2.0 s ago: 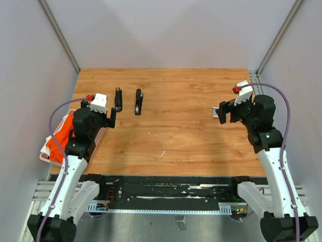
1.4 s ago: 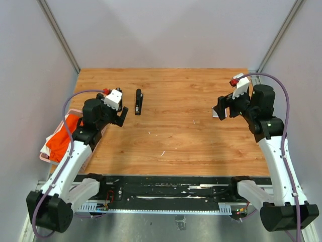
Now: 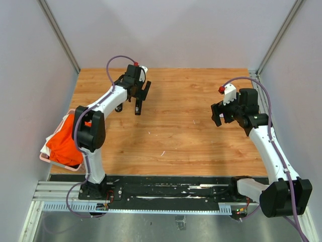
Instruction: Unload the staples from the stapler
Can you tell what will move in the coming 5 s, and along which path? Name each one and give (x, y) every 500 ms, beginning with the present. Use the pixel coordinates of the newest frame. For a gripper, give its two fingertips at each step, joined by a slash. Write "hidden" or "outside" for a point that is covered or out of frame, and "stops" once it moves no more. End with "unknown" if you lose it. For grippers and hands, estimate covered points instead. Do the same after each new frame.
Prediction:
black stapler: (139, 102) (139, 102) (139, 102) (139, 102) (140, 102) (144, 105) (153, 111) (159, 117) (163, 121) (166, 122) (167, 122)
robot's left gripper: (128, 90)/(143, 96) (132, 91)/(145, 97) (134, 94)/(146, 99) (136, 95)/(145, 99) (138, 95)/(143, 97) (143, 96)/(147, 98) (157, 105)/(160, 108) (162, 109)/(164, 112) (167, 113)/(168, 117) (169, 115)/(170, 119) (169, 115)/(170, 119)
robot's right gripper: (212, 118)/(227, 110) (213, 118)/(227, 110) (212, 118)/(227, 110) (212, 119)/(227, 110) (211, 119)/(225, 110) (208, 119)/(221, 110) (195, 115)/(205, 106) (186, 112)/(190, 103) (179, 115)/(181, 105) (176, 118)/(177, 109) (173, 120)/(173, 115)

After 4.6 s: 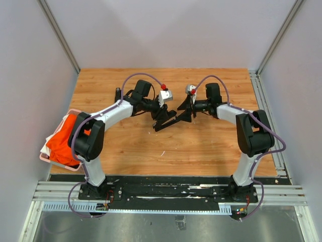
black stapler: (167, 122) (167, 122) (167, 122) (167, 123) (167, 123) (167, 124) (167, 124) (167, 121) (166, 118) (165, 114) (164, 112)
robot's left gripper: (169, 115)/(170, 119) (169, 115)/(170, 119) (169, 115)/(170, 119) (173, 111)/(175, 120) (173, 116)/(174, 120) (172, 116)/(173, 119) (172, 115)/(173, 119) (168, 111)/(169, 114) (163, 106)/(166, 110) (158, 104)/(162, 107) (148, 100)/(152, 102)
robot's right gripper: (176, 118)/(177, 109) (173, 120)/(173, 115) (173, 119)/(173, 117) (173, 119)/(173, 118) (173, 120)/(173, 118) (173, 120)/(173, 118) (174, 120)/(174, 118) (178, 119)/(178, 117) (178, 115)/(178, 113) (176, 114)/(177, 112) (175, 114)/(176, 112)

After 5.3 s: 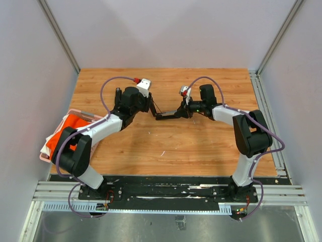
black stapler: (163, 111) (165, 112) (168, 113) (169, 113) (167, 117) (167, 120) (166, 121) (165, 119) (163, 120) stops
robot's left gripper: (146, 99)/(150, 101) (138, 99)/(144, 101) (133, 104)/(139, 106) (156, 97)/(166, 108) (169, 108)/(173, 118) (172, 115)/(173, 117) (170, 113)/(171, 117) (167, 110)/(169, 114) (166, 112)/(168, 116) (167, 114)/(169, 118) (168, 115)/(170, 119)

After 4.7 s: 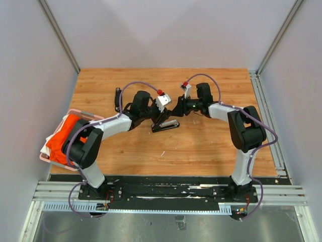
black stapler: (164, 123) (164, 123) (164, 123) (163, 123) (163, 123) (163, 124) (163, 125) (163, 125) (162, 124) (159, 123) (156, 123)
robot's left gripper: (167, 114)/(169, 117) (167, 115)/(170, 119) (166, 114)/(169, 118) (166, 114)/(169, 117) (166, 114)/(169, 118) (167, 114)/(171, 121) (169, 109)/(177, 121) (171, 116)/(174, 120) (170, 115)/(172, 119) (162, 115)/(165, 119) (156, 116)/(159, 120)
robot's right gripper: (170, 114)/(173, 112) (173, 115)/(176, 114) (174, 118)/(177, 117) (174, 119)/(177, 118) (173, 119)/(175, 118) stops

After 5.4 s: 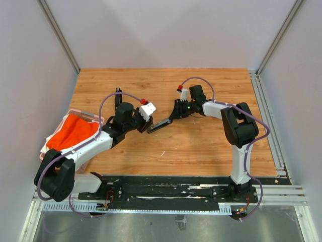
black stapler: (152, 124) (150, 124) (148, 123) (148, 121) stops
robot's left gripper: (149, 118)/(152, 122) (141, 121)/(145, 125) (134, 124)/(138, 128) (133, 123)/(136, 127) (130, 124)/(133, 128) (128, 127)/(132, 131) (127, 129)/(130, 133) (124, 125)/(132, 133) (134, 118)/(143, 127) (145, 116)/(151, 124) (148, 120)/(150, 123)
robot's right gripper: (171, 118)/(174, 118) (171, 117)/(174, 116) (172, 113)/(176, 113) (172, 110)/(176, 109) (171, 108)/(174, 107) (169, 106)/(173, 106) (169, 106)/(173, 105) (169, 107)/(173, 106) (169, 107)/(174, 106) (174, 107)/(179, 106) (184, 110)/(189, 106)

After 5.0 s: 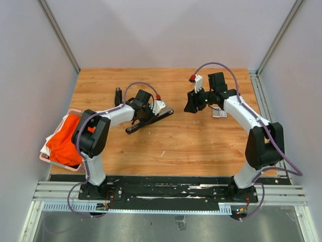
black stapler: (149, 120) (150, 123) (153, 127) (156, 130) (157, 131) (157, 131) (158, 131) (158, 131) (159, 130) stops
robot's left gripper: (148, 120)/(150, 123) (149, 122)/(151, 126) (153, 126)/(155, 129) (156, 128)/(158, 131) (157, 130)/(159, 132) (158, 131)/(160, 133) (159, 131)/(160, 134) (158, 130)/(160, 133) (153, 129)/(156, 134) (150, 131)/(153, 136) (151, 134)/(153, 136)
robot's right gripper: (185, 110)/(189, 106) (188, 117)/(191, 110) (177, 130)/(177, 119) (175, 133)/(172, 122) (169, 134)/(166, 123) (165, 133)/(163, 123) (163, 132)/(161, 126) (163, 130)/(162, 125) stops

